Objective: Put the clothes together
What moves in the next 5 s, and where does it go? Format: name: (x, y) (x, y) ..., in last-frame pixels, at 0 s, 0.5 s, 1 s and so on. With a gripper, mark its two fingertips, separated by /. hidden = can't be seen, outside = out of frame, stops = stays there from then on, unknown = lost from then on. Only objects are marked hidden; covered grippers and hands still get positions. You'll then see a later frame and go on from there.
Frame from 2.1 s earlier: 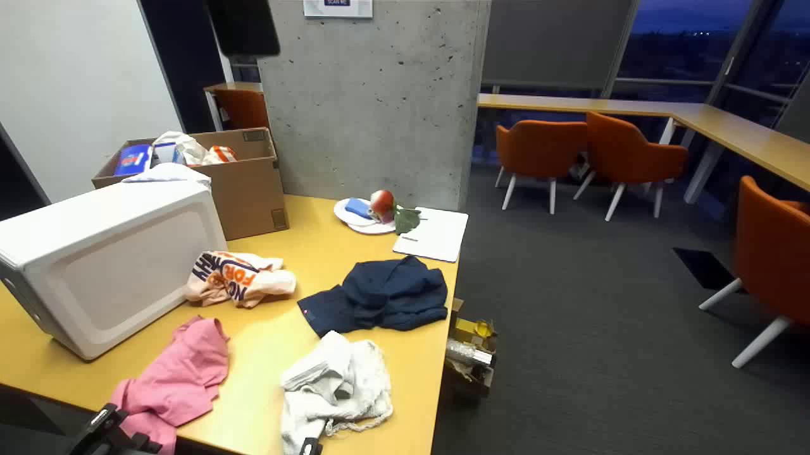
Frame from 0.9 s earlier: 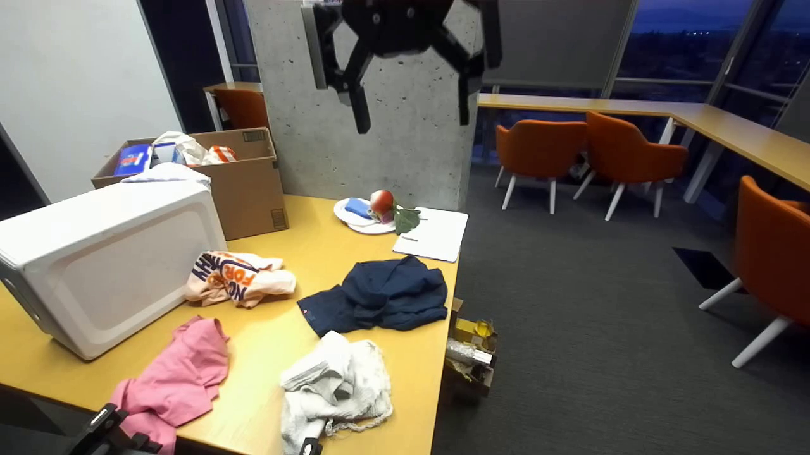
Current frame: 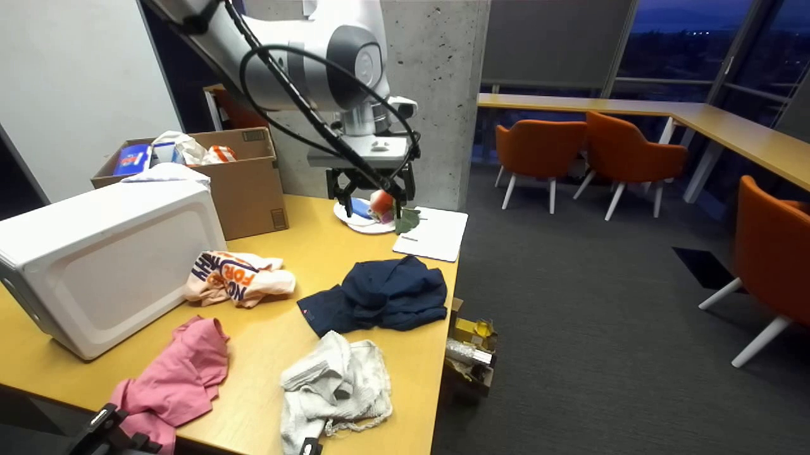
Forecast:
navy blue garment: (377, 297) (377, 297) (377, 297) (377, 297) (377, 297) (377, 296) (348, 285) (304, 268) (272, 263) (266, 277) (264, 285)
gripper: (396, 217)/(351, 216) (379, 249)/(341, 248) (381, 278)/(345, 277) (378, 299)/(344, 298) (372, 307)/(353, 306) (363, 297)/(361, 297) (343, 243)/(341, 243) (291, 188)/(288, 189) (236, 171)/(233, 171) (213, 215)/(210, 216) (226, 272)/(222, 272)

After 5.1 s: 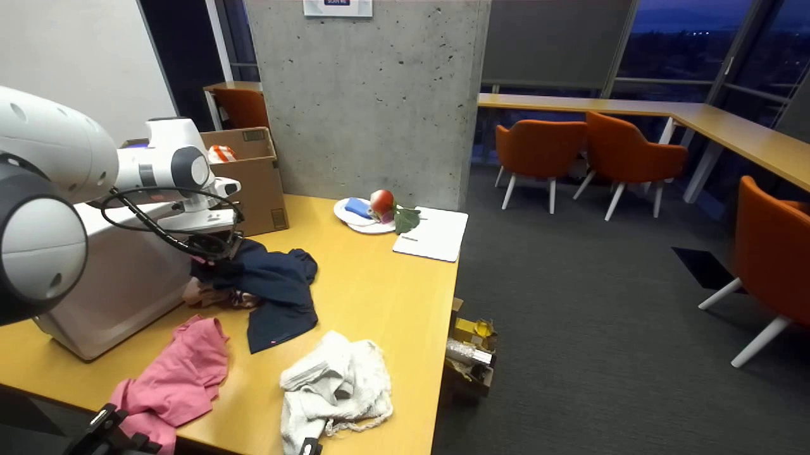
navy blue garment: (263, 286) (263, 286) (264, 288) (265, 292) (269, 291) (276, 286) (284, 288) (293, 294) (301, 300) (299, 337) (302, 363)
peach printed shirt: (234, 283) (234, 283) (234, 285) (234, 288) (236, 288) (239, 286) (244, 290) (250, 302) (256, 313) (254, 364) (261, 398)
gripper: (226, 271)/(220, 272) (245, 243)/(218, 248) (249, 269)/(212, 277) (261, 293)/(225, 302) (263, 302)/(243, 308) (262, 293)/(259, 294) (285, 262)/(282, 263) (292, 239)/(289, 240) (284, 242)/(281, 243) (269, 298)/(266, 300) (305, 381)/(302, 382)

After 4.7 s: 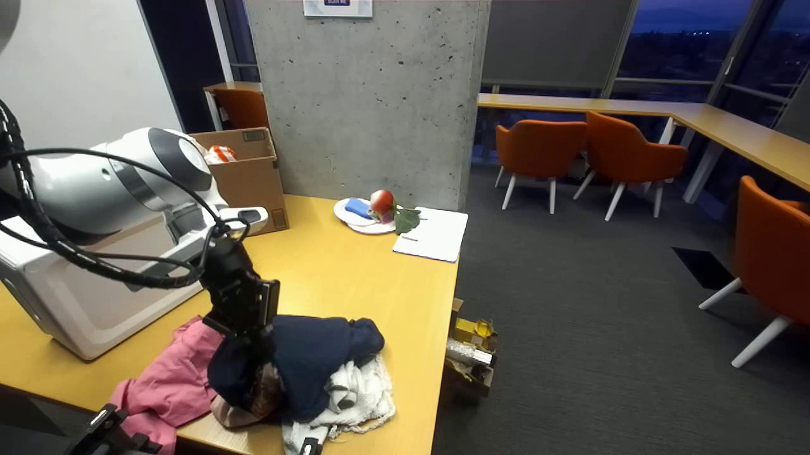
navy blue garment: (296, 359) (306, 366) (305, 364) (304, 365) (304, 365) (307, 368) (310, 370) (316, 362) (318, 359) (316, 356) (305, 346)
peach printed shirt: (251, 394) (270, 401) (272, 398) (272, 398) (272, 398) (275, 399) (277, 401) (281, 398) (279, 397) (277, 395) (268, 385)
white cloth: (337, 393) (339, 395) (342, 393) (342, 393) (342, 393) (343, 393) (344, 393) (347, 387) (347, 386) (344, 381) (333, 367)
gripper: (269, 352)/(266, 353) (334, 381)/(331, 381) (348, 368)/(330, 372) (351, 338)/(311, 347) (348, 334)/(306, 341) (319, 337)/(278, 340) (344, 377)/(303, 376) (352, 386)/(317, 381) (349, 394)/(317, 388) (342, 393)/(322, 389) (331, 380)/(324, 379)

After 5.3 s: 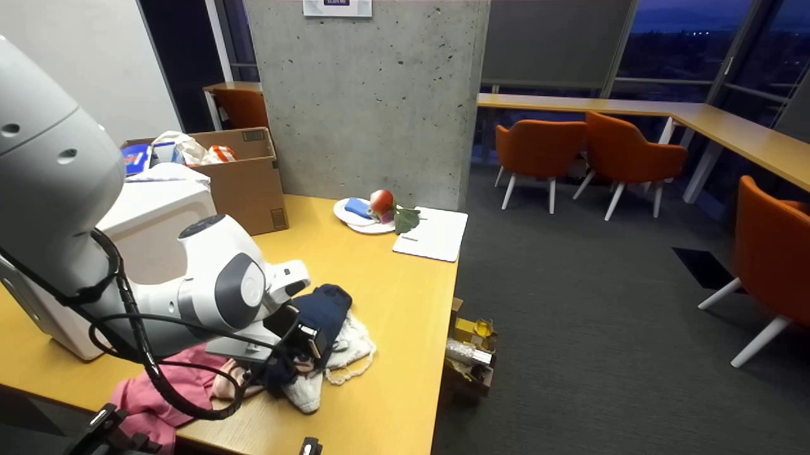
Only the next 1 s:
navy blue garment: (295, 337) (252, 311) (195, 316)
peach printed shirt: (259, 375) (224, 354) (169, 363)
white cloth: (323, 356) (304, 347) (298, 345)
pink garment: (173, 384) (160, 385) (111, 393)
gripper: (314, 358)/(310, 358) (263, 314)/(260, 314) (190, 314)/(187, 314)

